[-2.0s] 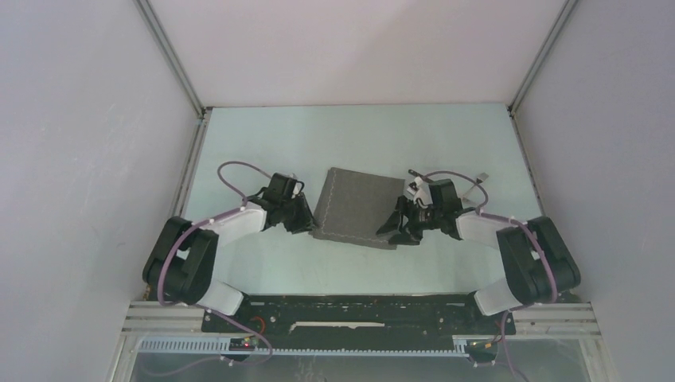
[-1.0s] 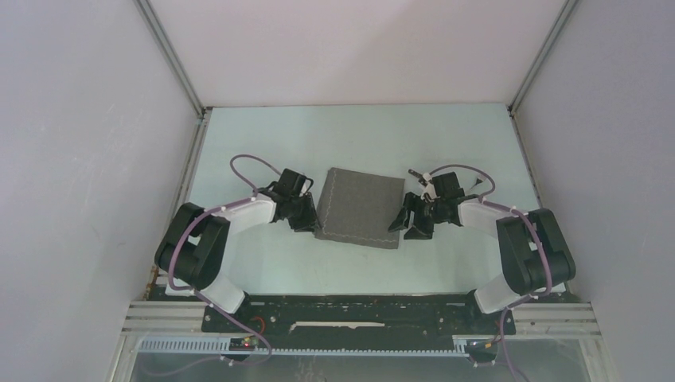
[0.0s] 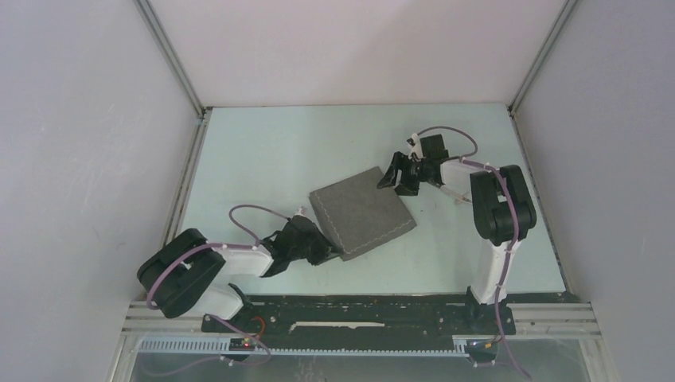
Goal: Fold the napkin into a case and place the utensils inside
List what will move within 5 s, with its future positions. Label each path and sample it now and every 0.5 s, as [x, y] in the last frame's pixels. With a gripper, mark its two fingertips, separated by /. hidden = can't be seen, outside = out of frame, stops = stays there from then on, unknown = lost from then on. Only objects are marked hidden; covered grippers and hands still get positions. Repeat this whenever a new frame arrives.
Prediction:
robot's left gripper: [341, 251]/[341, 251] [316, 260]/[328, 252] [246, 220]/[265, 207] [218, 229]/[238, 215] [212, 230]/[234, 217] [212, 230]/[234, 217] [252, 238]/[273, 222] [293, 236]/[306, 217] [305, 220]/[314, 205] [312, 206]/[318, 199] [328, 193]/[333, 187]
robot's right gripper: [378, 187]/[391, 193] [391, 187]/[413, 190] [335, 256]/[356, 241] [328, 263]/[343, 253] [334, 268]/[348, 258] [347, 260]/[347, 259] [345, 260]/[345, 260] [352, 242]/[352, 242] [360, 240]/[360, 240] [369, 241]/[369, 241] [377, 241]/[377, 241]

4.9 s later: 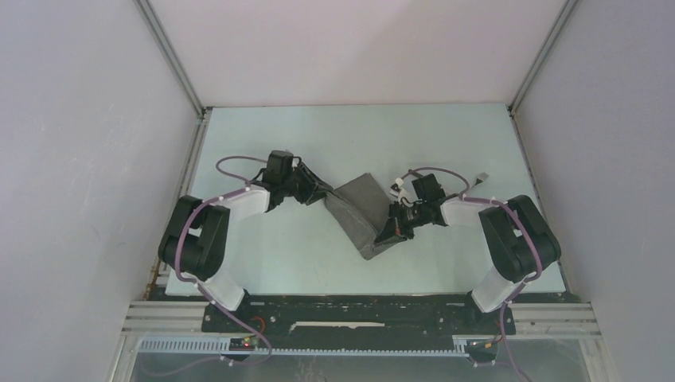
robot's left gripper: [326, 194]/[331, 188] [332, 188]/[341, 178] [331, 185]/[340, 176] [339, 189]/[344, 184] [347, 186]/[354, 180] [352, 183]/[356, 179] [356, 181]/[361, 177] [363, 183]/[367, 182] [347, 190]/[351, 190] [341, 190]/[346, 189] [340, 181]/[350, 179]

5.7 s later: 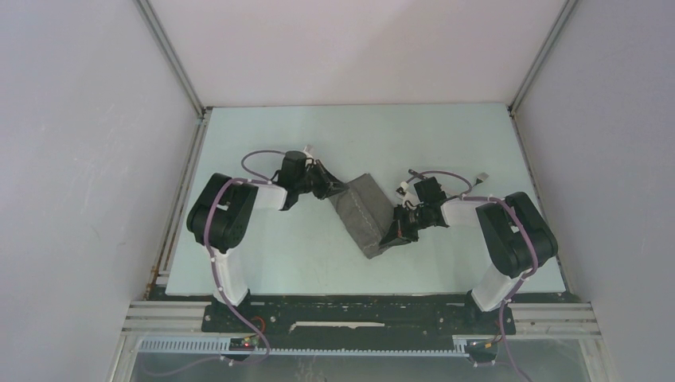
robot's right gripper: [381, 244]/[381, 244] [382, 244]/[382, 244] [382, 244]/[382, 244] [383, 242]/[388, 244] [342, 212]/[356, 212] [323, 204]/[333, 205] [332, 218]/[341, 220] [341, 235]/[351, 239] [348, 249]/[356, 251] [349, 248]/[358, 251] [393, 208]/[411, 215]

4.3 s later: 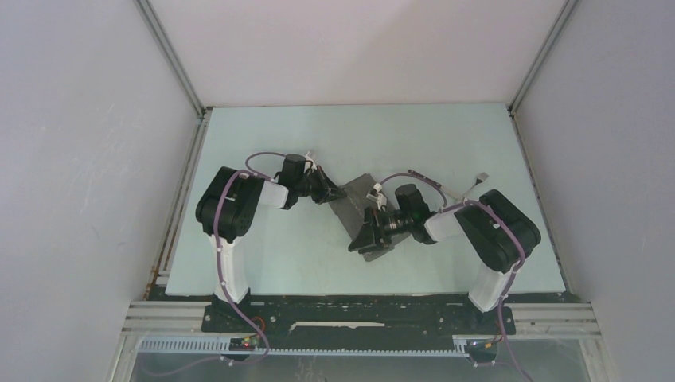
robot's left gripper: [345, 193]/[345, 193] [343, 192]/[347, 189] [344, 188]/[353, 185] [348, 231]/[359, 230] [354, 231]/[362, 229] [364, 229]/[382, 226] [393, 242]/[410, 245] [395, 240]/[407, 241] [394, 241]/[398, 241] [383, 241]/[383, 241] [384, 240]/[384, 240]
robot's right gripper: [349, 249]/[358, 251] [361, 230]/[373, 233] [404, 224]/[420, 232] [403, 227]/[408, 230] [395, 237]/[395, 237] [401, 229]/[412, 237] [426, 218]/[440, 230] [428, 218]/[443, 230] [426, 219]/[442, 232] [409, 213]/[422, 228] [380, 200]/[389, 214]

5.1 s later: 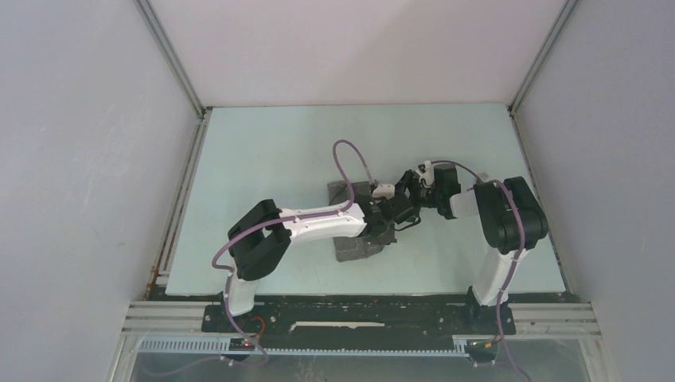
gray cloth napkin: [356, 221] [355, 222] [355, 222] [357, 222] [357, 222] [354, 219] [350, 217] [345, 217] [341, 216] [339, 216] [335, 217]
robot's left gripper: [384, 240]/[384, 240] [383, 240]/[383, 240] [384, 241]/[384, 241] [376, 248]/[389, 248] [325, 241]/[336, 237] [341, 238]/[347, 236] [345, 237]/[350, 235] [344, 237]/[348, 235] [317, 241]/[327, 236] [302, 213]/[310, 206] [305, 215]/[308, 213]
robot's right gripper: [378, 199]/[387, 213] [375, 199]/[381, 209] [377, 203]/[377, 203] [376, 204]/[376, 204] [372, 204]/[372, 204] [359, 204]/[359, 204] [348, 208]/[348, 208] [336, 206]/[336, 206] [337, 207]/[337, 207] [332, 203]/[332, 203] [325, 208]/[325, 208]

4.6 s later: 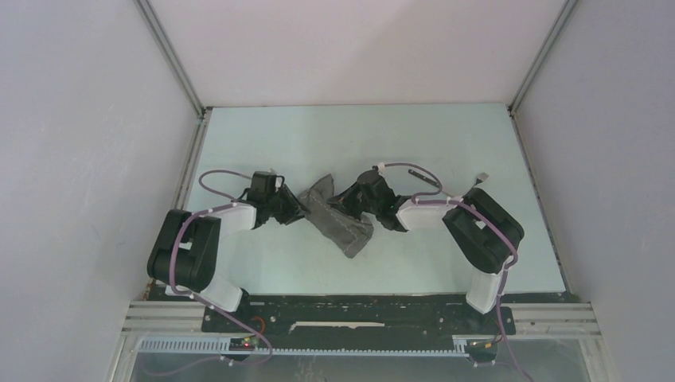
robot's left gripper: [304, 214]/[308, 211] [305, 216]/[307, 214] [306, 216]/[308, 214] [293, 220]/[302, 215] [301, 192]/[320, 185] [307, 199]/[328, 195] [316, 200]/[334, 193] [314, 203]/[328, 196] [313, 201]/[316, 199] [303, 207]/[303, 207] [302, 206]/[302, 206]
robot's right gripper: [329, 202]/[329, 202] [324, 211]/[324, 211] [324, 214]/[324, 214] [323, 216]/[323, 216] [325, 217]/[325, 217] [326, 217]/[326, 217] [326, 217]/[326, 217] [326, 217]/[326, 217] [329, 218]/[329, 218] [323, 214]/[340, 209] [340, 229]/[350, 225]

